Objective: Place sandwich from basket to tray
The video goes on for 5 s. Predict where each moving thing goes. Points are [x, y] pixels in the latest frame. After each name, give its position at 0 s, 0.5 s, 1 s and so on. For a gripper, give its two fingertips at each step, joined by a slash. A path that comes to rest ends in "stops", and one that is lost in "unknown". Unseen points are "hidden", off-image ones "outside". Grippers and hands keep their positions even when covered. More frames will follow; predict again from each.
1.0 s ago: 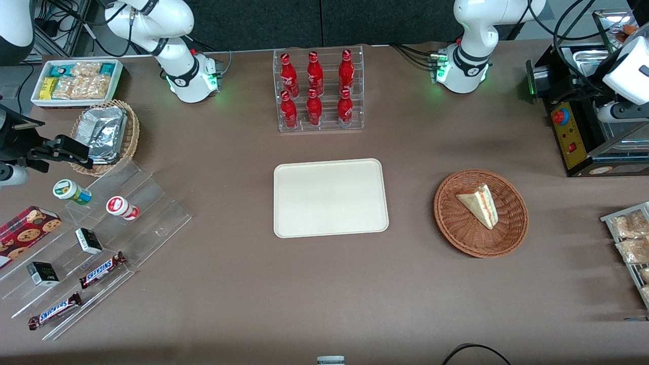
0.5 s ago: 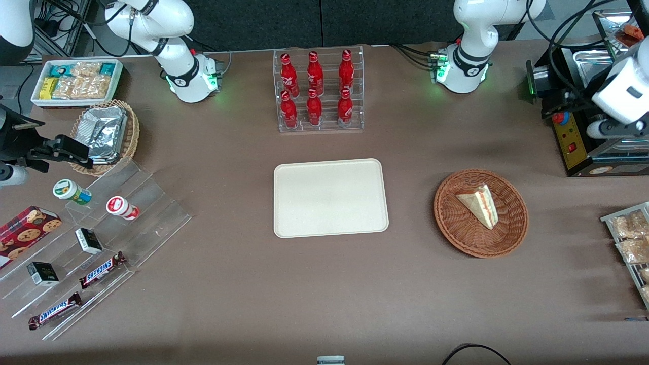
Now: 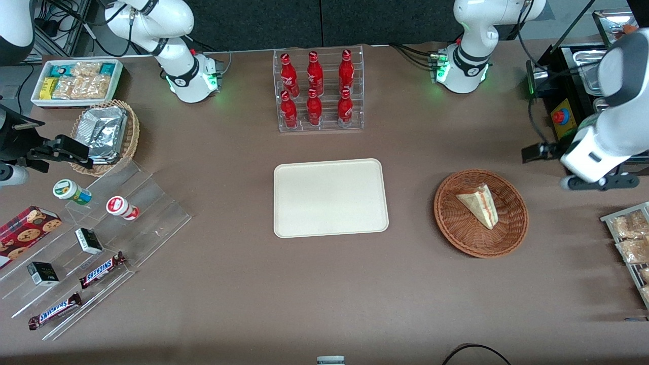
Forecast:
wrapped triangular sandwich: [481, 205] [481, 205] [481, 205] [481, 206] [481, 207] [481, 208] [481, 211] [481, 200] [445, 193] [397, 187] [363, 190]
gripper: [525, 159]/[563, 157] [503, 184]/[534, 176] [487, 188]/[512, 176] [481, 197]/[502, 182] [473, 201]/[493, 186] [470, 202]/[489, 188] [475, 201]/[482, 196] [475, 192]/[481, 188] [448, 175]/[455, 172] [387, 166]/[395, 164] [356, 175]/[361, 175]

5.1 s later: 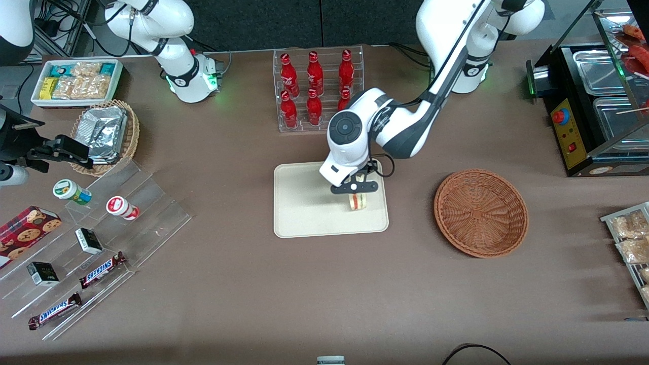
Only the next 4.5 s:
wrapped triangular sandwich: [357, 192] [344, 191] [336, 191] [330, 187] stops
gripper: [353, 176]/[358, 176] [341, 177]/[345, 177] [333, 178]/[337, 177] [327, 175]/[333, 174] [322, 175]/[344, 173] [364, 182]/[394, 173] [443, 174]/[478, 164] [514, 138]/[555, 135] [522, 116]/[564, 116] [536, 114]/[577, 112]

